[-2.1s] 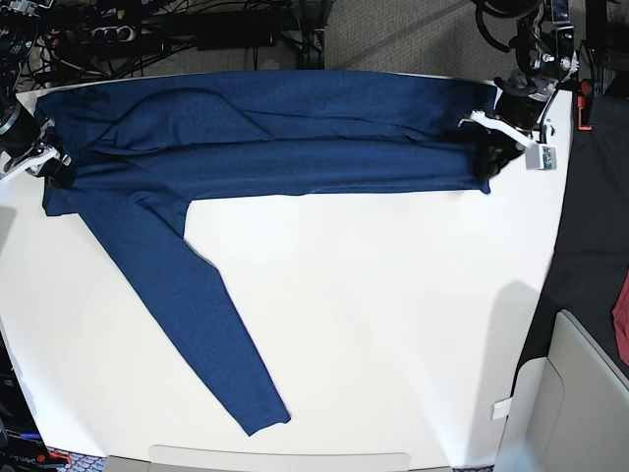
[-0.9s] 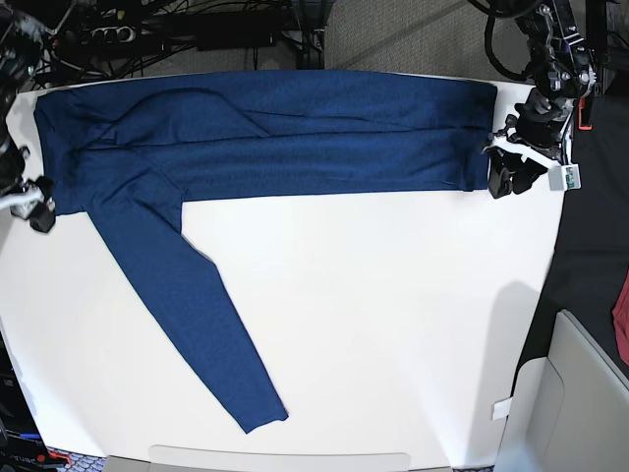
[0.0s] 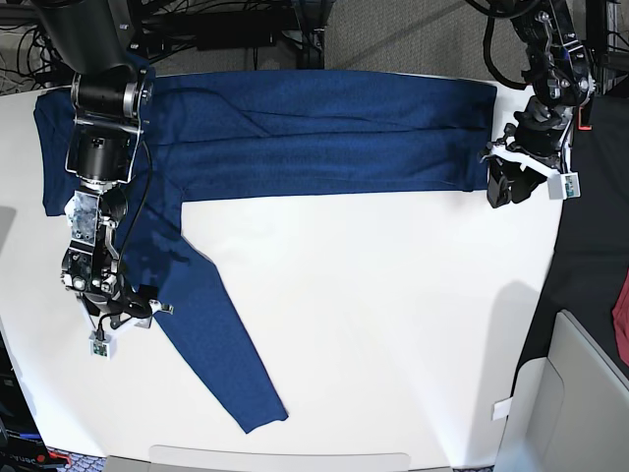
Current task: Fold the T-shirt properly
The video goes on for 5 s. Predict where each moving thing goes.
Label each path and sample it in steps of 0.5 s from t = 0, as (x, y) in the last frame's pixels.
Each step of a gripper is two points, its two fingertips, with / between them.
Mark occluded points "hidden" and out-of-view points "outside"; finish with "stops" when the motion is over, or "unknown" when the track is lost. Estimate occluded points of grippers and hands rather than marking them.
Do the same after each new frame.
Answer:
navy blue long-sleeved T-shirt: (244, 173) (244, 173) (246, 170) (250, 163) (254, 153) (255, 148) stops
robot's left gripper: (511, 200)/(492, 203) (511, 200)/(492, 203) (511, 201)/(492, 203) (507, 198)/(488, 201) (506, 198)/(488, 201) (506, 198)/(487, 201) (505, 193)/(487, 196) (496, 181)/(478, 184) (500, 183)/(481, 186) (500, 184)/(481, 187) (501, 188)/(482, 192)
robot's right gripper: (153, 316)/(129, 311) (160, 297)/(137, 291) (176, 284)/(175, 284) (201, 259)/(200, 259) (236, 174)/(234, 175) (270, 112)/(269, 113) (268, 103)/(253, 122) (196, 207)/(167, 222) (208, 274)/(176, 283) (239, 274)/(208, 288) (237, 271)/(207, 283)

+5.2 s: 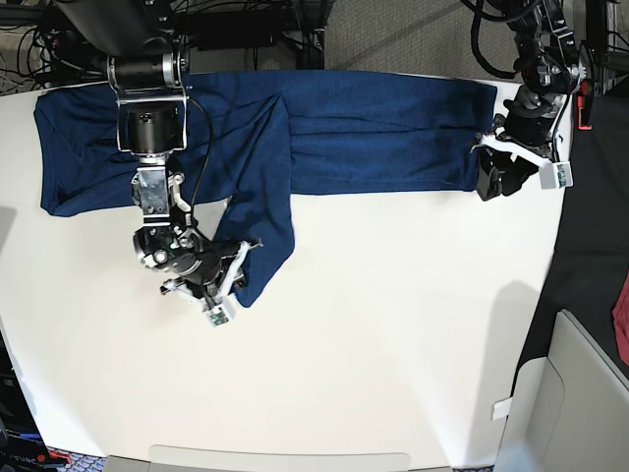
robot's left gripper: (501, 193)/(483, 195) (502, 192)/(483, 195) (502, 192)/(484, 195) (507, 183)/(488, 186) (507, 184)/(489, 187) (496, 155)/(474, 158) (520, 153)/(499, 158) (503, 144)/(482, 149) (483, 145)/(463, 149) (470, 148)/(451, 152) (453, 149)/(450, 150)
robot's right gripper: (245, 269)/(230, 276) (265, 256)/(263, 258) (383, 201)/(381, 203) (463, 157)/(462, 160) (456, 151)/(440, 195) (280, 205)/(252, 236) (237, 163)/(208, 191) (242, 163)/(214, 191) (242, 162)/(214, 191) (242, 163)/(214, 192) (228, 168)/(200, 195)

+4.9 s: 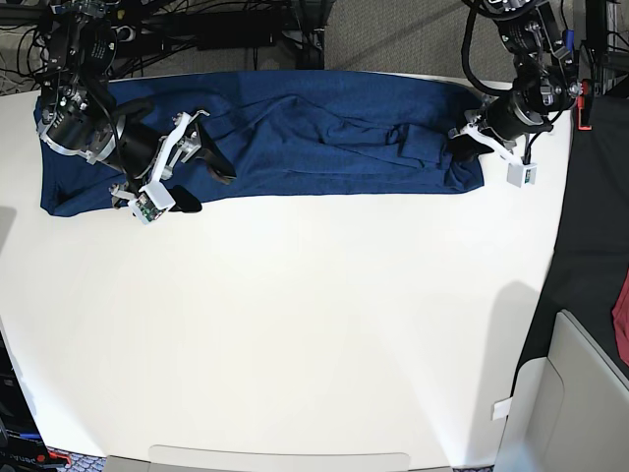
navy blue long-sleeved T-shirt: (255, 138) (282, 144) (267, 143) (242, 142) (232, 142) stops
robot's left gripper: (452, 148)/(449, 149) (492, 176)/(490, 177) (452, 182)/(449, 183) (340, 171)/(336, 170) (298, 176)/(294, 174) (298, 166)/(283, 160) (354, 174)/(337, 170) (324, 135)/(308, 128) (306, 129)/(291, 119) (352, 154)/(336, 148) (380, 162)/(364, 159)
robot's right gripper: (231, 168)/(202, 196) (213, 165)/(184, 191) (206, 166)/(178, 190) (158, 181)/(128, 200) (154, 182)/(124, 201) (154, 182)/(124, 202) (154, 184)/(124, 203) (155, 187)/(124, 206) (154, 186)/(124, 206) (114, 176)/(83, 192) (66, 141)/(36, 156)

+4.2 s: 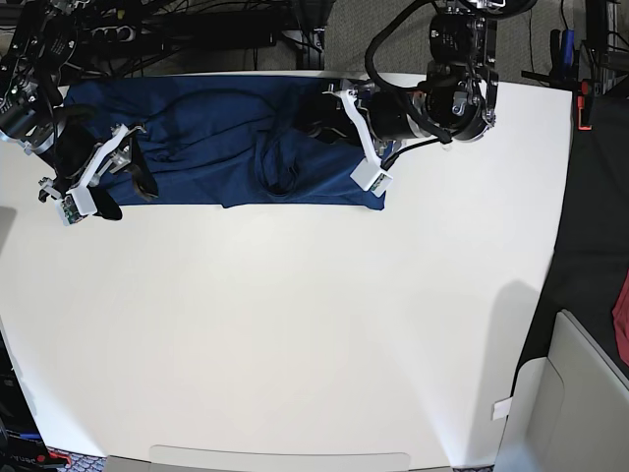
robot's left gripper: (312, 132)/(297, 122) (381, 163)/(365, 160) (378, 162)/(366, 159) (376, 146)/(375, 146) stops
robot's right gripper: (154, 186)/(124, 206) (82, 152)/(51, 167) (61, 133)/(32, 146) (54, 138)/(27, 145) (94, 147)/(69, 151) (121, 145)/(97, 150) (131, 139)/(107, 144) (140, 140)/(134, 141) (98, 156)/(95, 157) (83, 196)/(80, 197) (219, 159)/(216, 162)

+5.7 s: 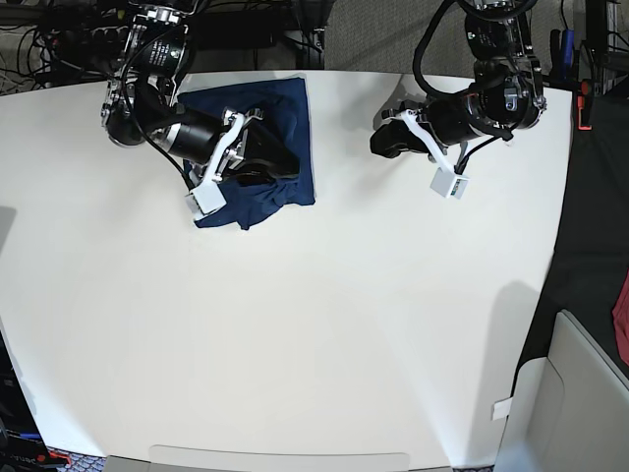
navy blue long-sleeved T-shirt: (247, 150) (248, 150) (249, 150) (249, 150) (249, 150) (249, 150) (249, 150) (249, 150) (249, 150) (282, 153) (335, 163)
robot's left gripper: (376, 148)/(375, 147) (375, 143)/(375, 143) (375, 143)/(375, 143) (337, 139)/(328, 135) (341, 166)/(327, 162) (345, 164)/(329, 162) (364, 143)/(346, 140) (369, 135)/(351, 132) (377, 149)/(359, 147) (377, 152)/(359, 150) (429, 170)/(411, 170)
robot's right gripper: (297, 161)/(293, 163) (308, 136)/(291, 149) (284, 149)/(265, 166) (173, 198)/(150, 210) (170, 197)/(148, 208) (167, 206)/(146, 214) (181, 180)/(161, 194) (217, 184)/(204, 199) (230, 135)/(222, 153) (263, 124)/(256, 143) (328, 131)/(320, 148)

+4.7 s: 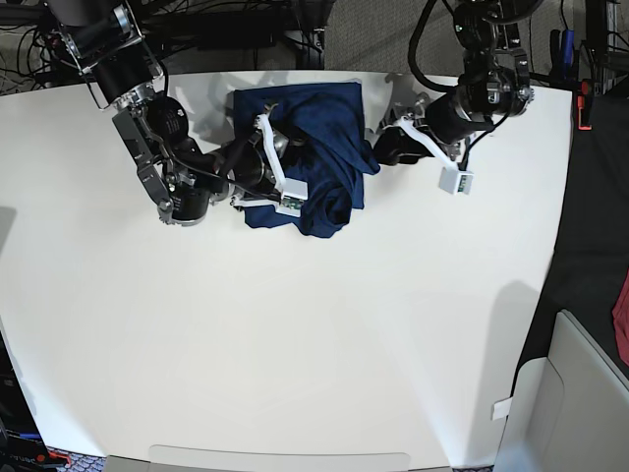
navy blue long-sleeved T-shirt: (302, 157) (357, 166) (364, 167) stops
robot's left gripper: (394, 160)/(376, 158) (434, 163)/(416, 164) (414, 154)/(394, 152) (390, 153)/(372, 149) (381, 141)/(362, 135) (377, 140)/(360, 134) (385, 144)/(381, 142) (406, 143)/(402, 142) (377, 154)/(373, 152) (364, 128)/(351, 119) (391, 145)/(373, 135)
robot's right gripper: (296, 128)/(289, 146) (357, 139)/(349, 156) (349, 175)/(339, 188) (337, 186)/(326, 199) (334, 191)/(323, 204) (329, 196)/(317, 208) (323, 197)/(311, 209) stops

